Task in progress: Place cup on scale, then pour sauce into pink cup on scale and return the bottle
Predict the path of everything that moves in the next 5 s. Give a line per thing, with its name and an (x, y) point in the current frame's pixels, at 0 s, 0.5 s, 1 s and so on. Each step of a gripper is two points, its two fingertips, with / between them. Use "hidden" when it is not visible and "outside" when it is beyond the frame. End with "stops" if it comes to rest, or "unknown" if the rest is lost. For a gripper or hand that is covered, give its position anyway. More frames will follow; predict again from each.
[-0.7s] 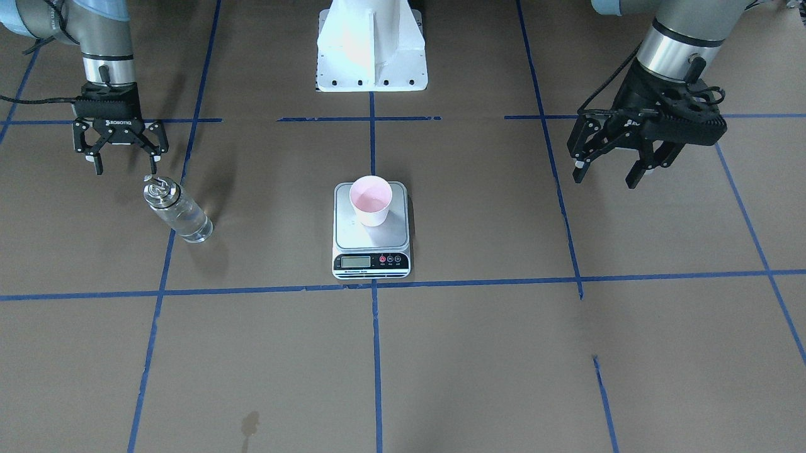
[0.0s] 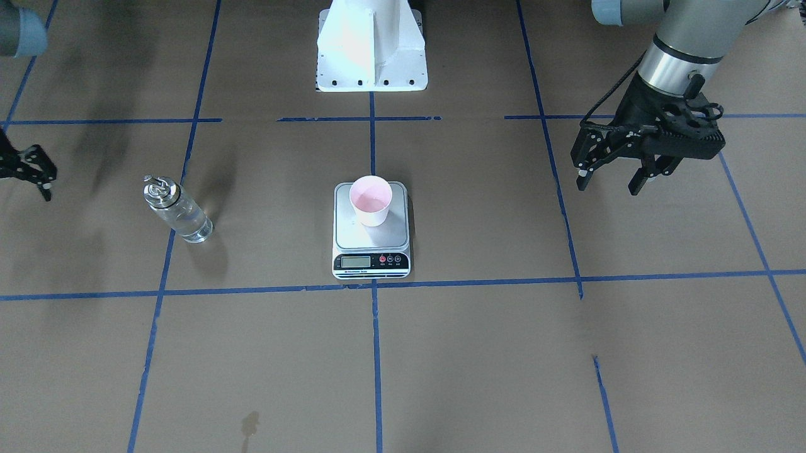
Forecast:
robot's left gripper: (637, 199)/(589, 194) (727, 229)/(676, 219) outside/(773, 238) outside outside outside outside outside outside outside outside

